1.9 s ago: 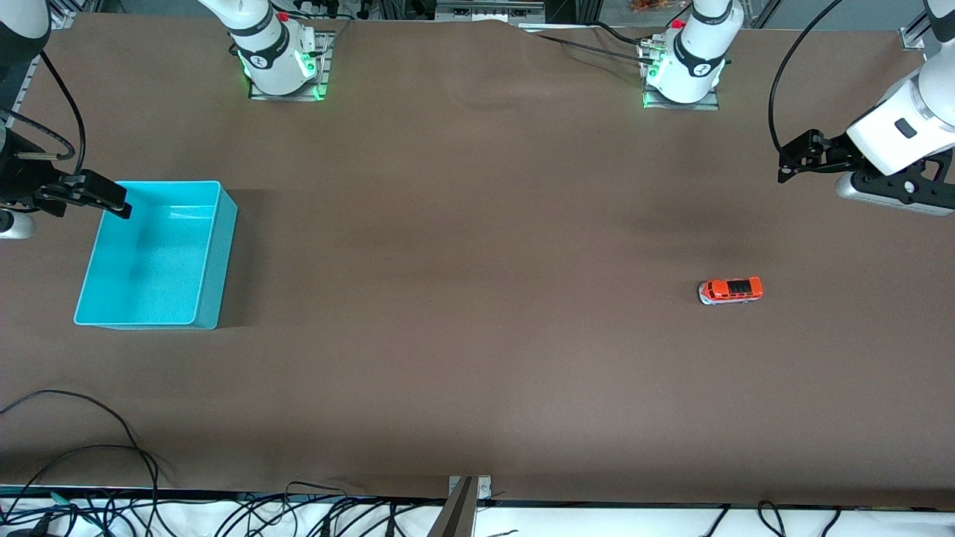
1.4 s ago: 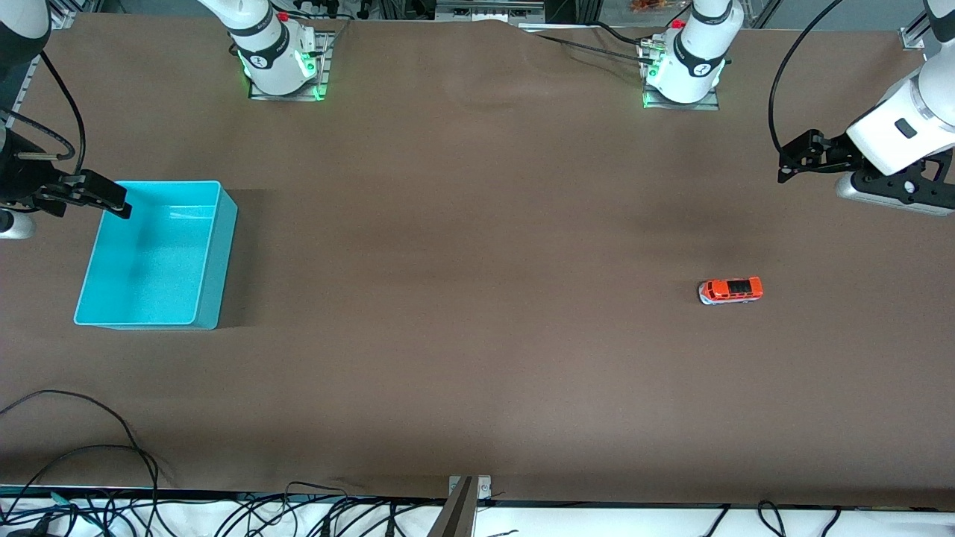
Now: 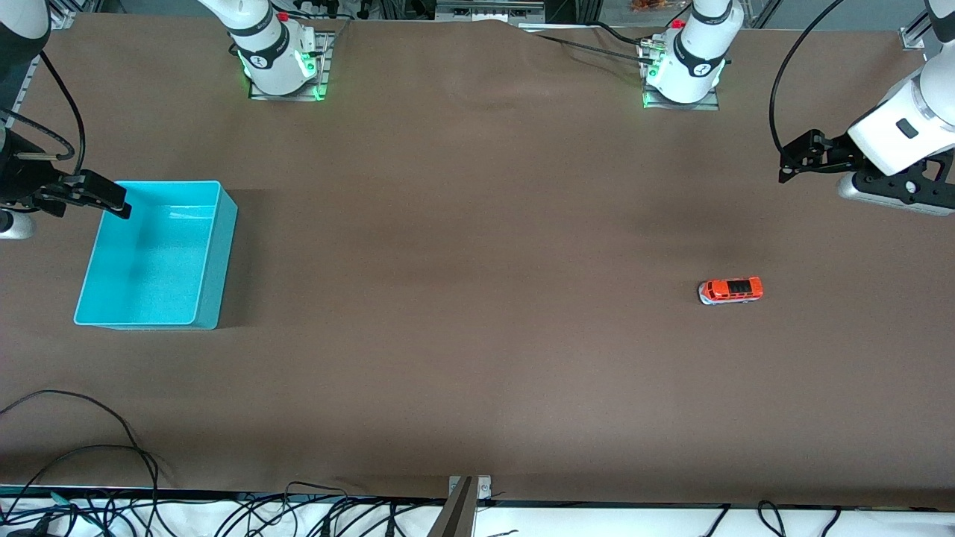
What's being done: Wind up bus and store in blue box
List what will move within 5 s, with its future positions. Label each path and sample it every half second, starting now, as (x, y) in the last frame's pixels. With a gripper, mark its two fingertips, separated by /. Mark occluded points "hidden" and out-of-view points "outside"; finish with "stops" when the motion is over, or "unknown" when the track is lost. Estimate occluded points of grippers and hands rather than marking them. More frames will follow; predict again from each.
robot's left gripper: (784, 177)/(843, 188) (784, 177)/(843, 188) (784, 177)/(843, 188) (787, 175)/(845, 190) (781, 181)/(830, 212) (778, 206)/(811, 248) (770, 253)/(784, 297) (742, 267)/(747, 308) (737, 269)/(737, 308) (732, 268)/(732, 305) (731, 278)/(730, 300)

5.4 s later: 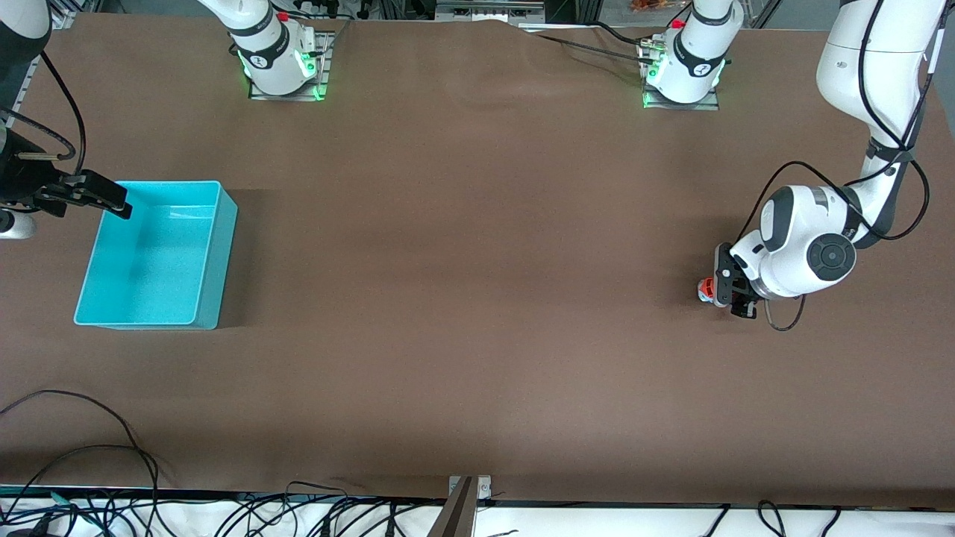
orange toy bus: (730, 291) (752, 291) (789, 292) (808, 292) (812, 292) (807, 291) (766, 287) (725, 282) (613, 273) (454, 262) (290, 249)
robot's left gripper: (730, 280)/(729, 302) (748, 282)/(748, 303) (793, 284)/(795, 305) (810, 283)/(813, 304) (813, 283)/(816, 304) (815, 283)/(819, 304) (815, 273)/(821, 309) (834, 249)/(846, 288) (848, 220)/(869, 263) (844, 203)/(873, 247) (804, 181)/(842, 220)

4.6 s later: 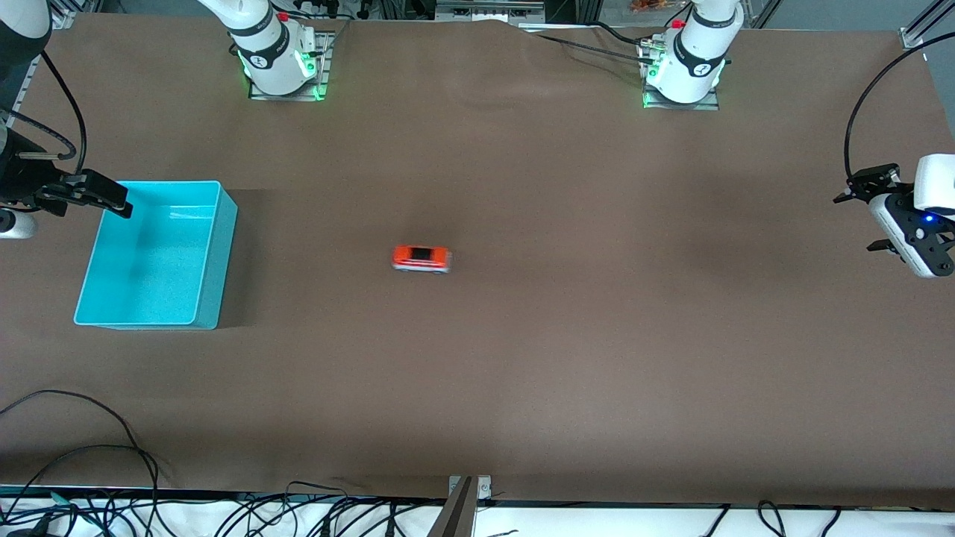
orange toy bus: (422, 260) (257, 246) stops
robot's left gripper: (840, 200)/(870, 244) (800, 179)/(839, 218) (792, 181)/(833, 216) (766, 179)/(816, 206) (779, 173)/(834, 193) (770, 175)/(828, 190) (779, 175)/(837, 185) (777, 175)/(836, 186) (780, 176)/(839, 186) stops
robot's right gripper: (68, 211)/(127, 212) (69, 209)/(128, 211) (69, 209)/(128, 211) (69, 209)/(128, 211) (76, 211)/(134, 213) (109, 214)/(164, 214) (153, 235)/(202, 234) (186, 246)/(231, 244) (221, 241)/(262, 245) (231, 226)/(264, 244) (247, 216)/(269, 245)

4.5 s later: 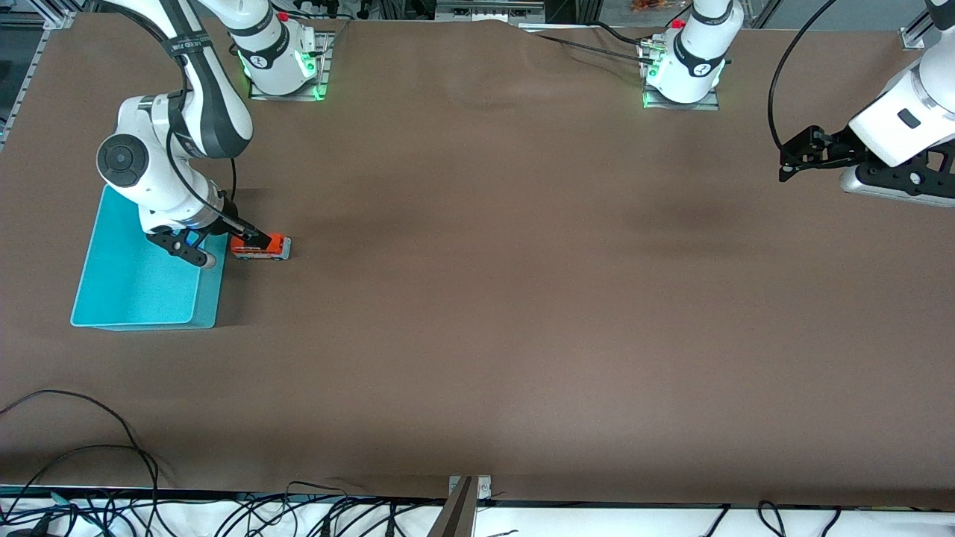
orange toy bus: (260, 246) (260, 246) (260, 246) (260, 246) (258, 247) (243, 245) (218, 236) (176, 218) (153, 230) (143, 238) (152, 242)
robot's right gripper: (231, 226)/(264, 244) (247, 216)/(269, 245) (252, 229)/(264, 262) (255, 232)/(265, 264) (256, 241)/(263, 261) (246, 245)/(255, 264) (217, 228)/(234, 244) (167, 219)/(190, 225) (124, 226)/(150, 229) (137, 244)/(162, 246) (144, 244)/(167, 245)

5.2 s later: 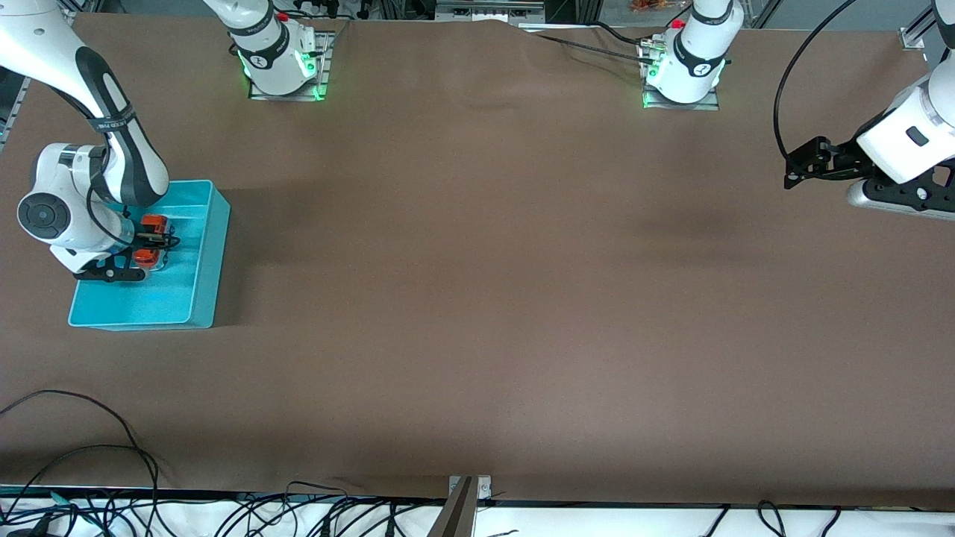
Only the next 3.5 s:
robot's right gripper: (143, 244)/(167, 245) (131, 247)/(173, 248) (102, 230)/(151, 233) (110, 214)/(157, 220) (108, 195)/(156, 204) (148, 203)/(199, 213) (120, 199)/(173, 206) (109, 193)/(163, 198)

